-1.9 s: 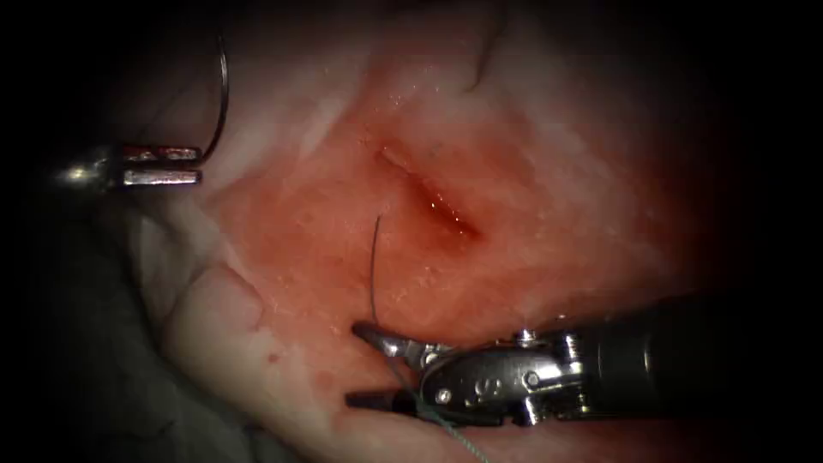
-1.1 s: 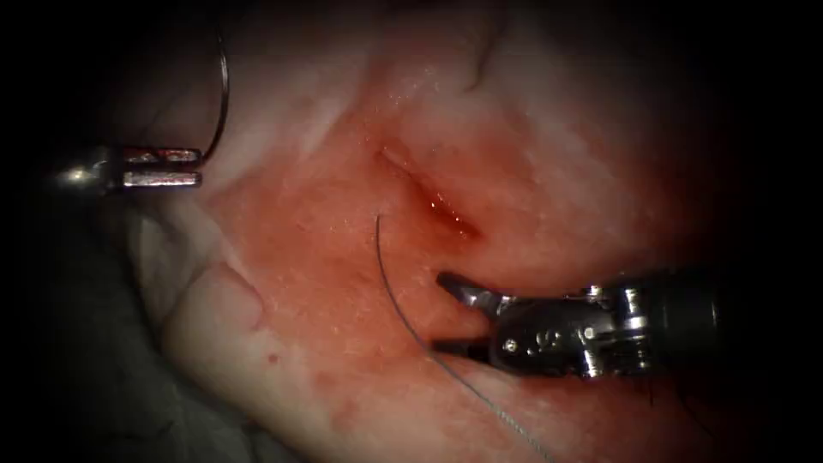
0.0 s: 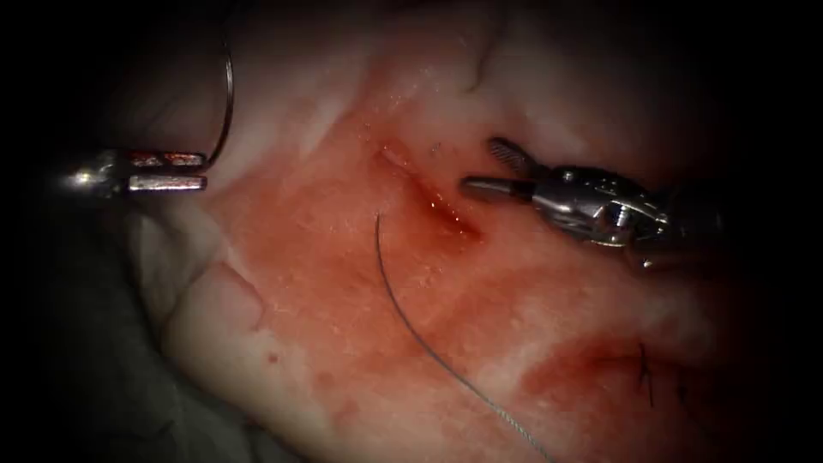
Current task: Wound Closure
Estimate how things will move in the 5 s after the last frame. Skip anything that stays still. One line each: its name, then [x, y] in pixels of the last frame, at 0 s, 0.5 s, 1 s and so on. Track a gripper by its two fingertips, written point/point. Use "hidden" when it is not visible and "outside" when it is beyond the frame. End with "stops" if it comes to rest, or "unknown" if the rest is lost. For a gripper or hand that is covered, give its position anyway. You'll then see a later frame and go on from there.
grey braided suture thread: [435, 356] [435, 356] [435, 355] [434, 355] [433, 355] [433, 354] [428, 354] [424, 351] [420, 342] [415, 333] [410, 326]
right gripper: [489, 141]/[460, 184] [433, 131]/[404, 171] [426, 135]/[405, 168] [435, 128]/[412, 164] [439, 127]/[417, 160] [417, 145]/[411, 157] [440, 135]/[437, 143] [452, 116]/[450, 123] [459, 90]/[457, 98] [469, 69]/[466, 77] [480, 49]/[476, 58]

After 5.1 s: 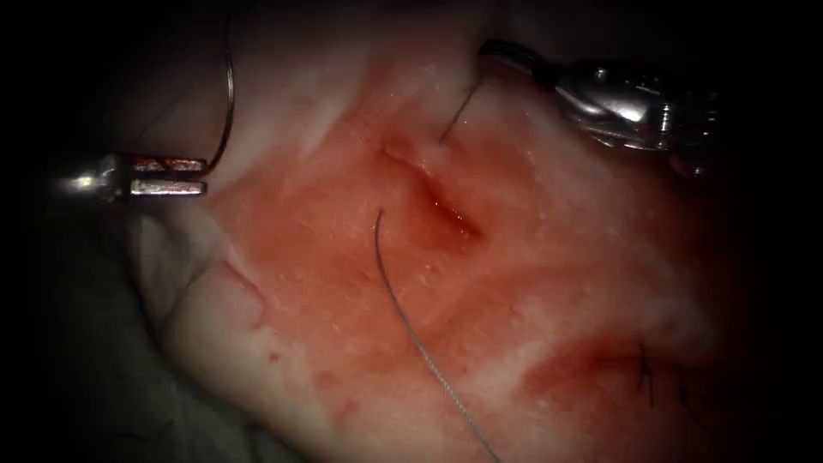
curved suture needle: [230, 109] [230, 109] [248, 91] [297, 72] [307, 81] [298, 93] stops
grey braided suture thread: [409, 324] [407, 322] [406, 314] [406, 313] [406, 313] [406, 313] [406, 313] [407, 313] [407, 313] [407, 313] [384, 310]
left gripper: [206, 165]/[207, 188] [206, 165]/[207, 188] [231, 146]/[234, 167] [297, 125]/[300, 143] [314, 78]/[328, 143] [281, 68]/[298, 175] [333, 159]/[329, 280] [418, 262]/[395, 380] [460, 321]/[437, 415] [502, 380]/[478, 449] [484, 385]/[466, 432]
right gripper: [482, 45]/[478, 54] [483, 40]/[479, 48] [539, 13]/[518, 34] [616, 65]/[586, 99] [647, 108]/[611, 151] [640, 127]/[601, 174] [634, 136]/[595, 186] [630, 140]/[592, 189] [623, 141]/[585, 190] [616, 143]/[579, 191] [555, 157]/[527, 211]

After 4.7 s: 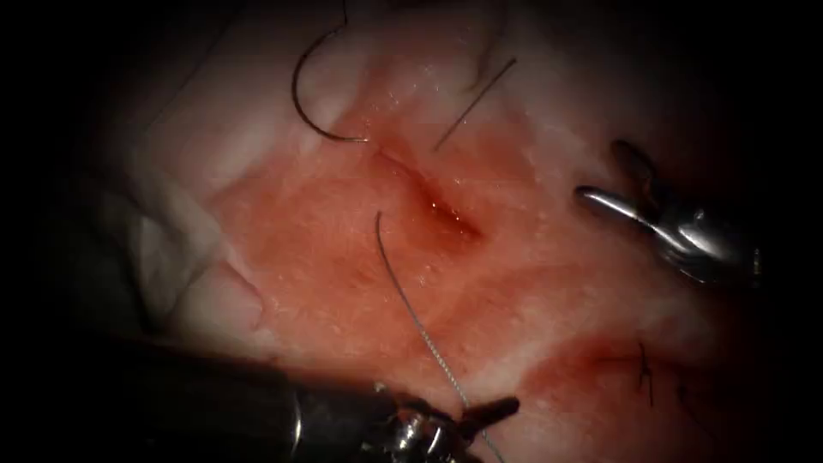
grey braided suture thread: [408, 313] [368, 308] [329, 303] [309, 300] [302, 298] [310, 289] [335, 269] [359, 248] [358, 249] [355, 252] [327, 248]
left gripper: [518, 404]/[495, 461] [461, 373]/[446, 412] [404, 342]/[397, 360] [374, 323]/[369, 336] [362, 321]/[357, 335] [363, 285]/[331, 361] [381, 269]/[331, 387] [417, 296]/[368, 397] [453, 332]/[397, 412] [461, 380]/[435, 415] [410, 369]/[405, 378]
right gripper: [613, 144]/[576, 192] [516, 166]/[495, 224] [419, 187]/[414, 257] [325, 218]/[324, 292] [272, 221]/[281, 292] [272, 231]/[277, 268] [294, 219]/[294, 230] [313, 187]/[313, 198] [308, 183]/[309, 193] [313, 178]/[314, 188] [323, 161]/[324, 170]

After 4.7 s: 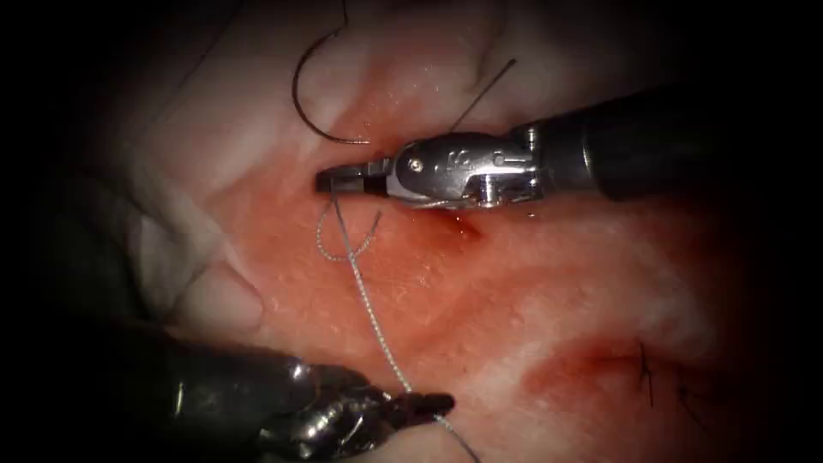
grey braided suture thread: [351, 255] [311, 244] [270, 234] [251, 224] [315, 216] [337, 218] [348, 229] [346, 247] [319, 251] [309, 241] [318, 235]
left gripper: [455, 400]/[450, 408] [380, 349]/[375, 359] [305, 298]/[300, 309] [259, 250]/[255, 263] [333, 214]/[330, 226] [366, 212]/[362, 224] [390, 238]/[386, 250] [394, 268]/[390, 280] [323, 231]/[319, 243] [277, 178]/[272, 191] [279, 132]/[274, 145]
right gripper: [315, 177]/[316, 186] [329, 149]/[329, 158] [343, 121]/[342, 130] [345, 101]/[344, 110] [302, 112]/[301, 122] [267, 118]/[266, 129] [246, 97]/[239, 137] [270, 91]/[259, 144] [296, 102]/[284, 160] [296, 139]/[287, 193] [290, 187]/[288, 235]

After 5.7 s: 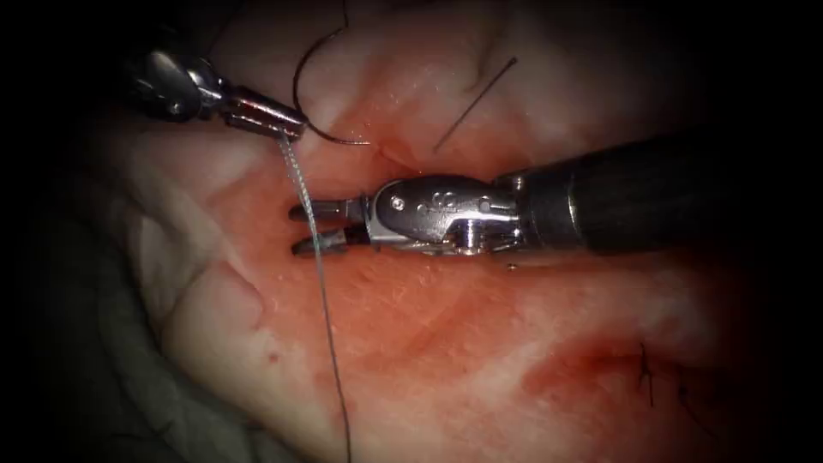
grey braided suture thread: [320, 237] [318, 241] [315, 246] [312, 251] [325, 248] [338, 245] [352, 242] [365, 239] [389, 233] [416, 229] [434, 223]
left gripper: [306, 120]/[300, 134] [303, 126]/[296, 140] [299, 132]/[292, 147] [296, 139]/[288, 153] [313, 159]/[306, 173] [331, 180]/[324, 193] [348, 186]/[342, 199] [366, 190]/[359, 203] [393, 183]/[387, 196] [420, 176]/[414, 189] [442, 166]/[436, 178]
right gripper: [289, 212]/[292, 250] [284, 216]/[288, 250] [279, 219]/[284, 251] [274, 223]/[280, 252] [290, 204]/[297, 237] [307, 185]/[314, 223] [345, 156]/[344, 199] [389, 123]/[377, 172] [433, 111]/[413, 158] [465, 105]/[438, 143] [489, 96]/[454, 123]

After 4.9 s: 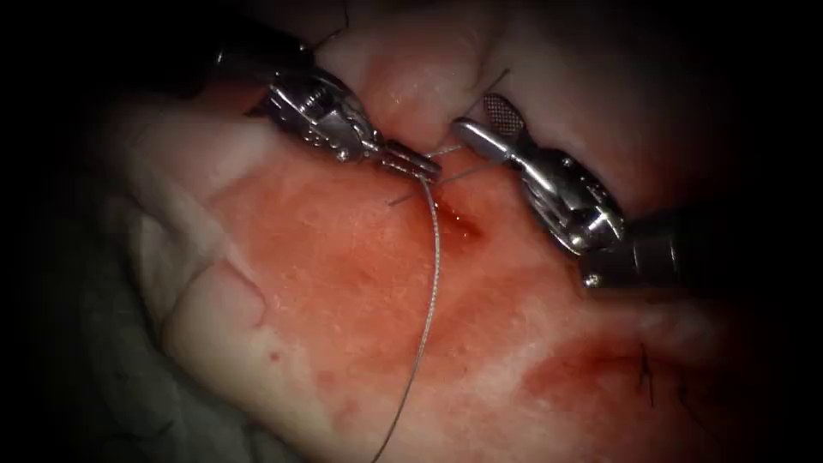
grey braided suture thread: [433, 224] [438, 221] [446, 216] [436, 218] [419, 215] [412, 204] [415, 196] [417, 197] [421, 200] stops
left gripper: [440, 168]/[435, 180] [449, 158]/[444, 171] [457, 149]/[451, 161] [443, 156]/[436, 167] [423, 131]/[416, 143] [417, 55]/[409, 68] outside outside outside outside outside
right gripper: [486, 95]/[453, 123] [499, 98]/[462, 121] [508, 80]/[467, 100] [495, 70]/[477, 80] [479, 90]/[469, 97] [433, 127]/[424, 134] [390, 176]/[380, 184] [364, 214]/[355, 223] [359, 229]/[351, 238] [363, 238]/[354, 246] [359, 238]/[350, 247]

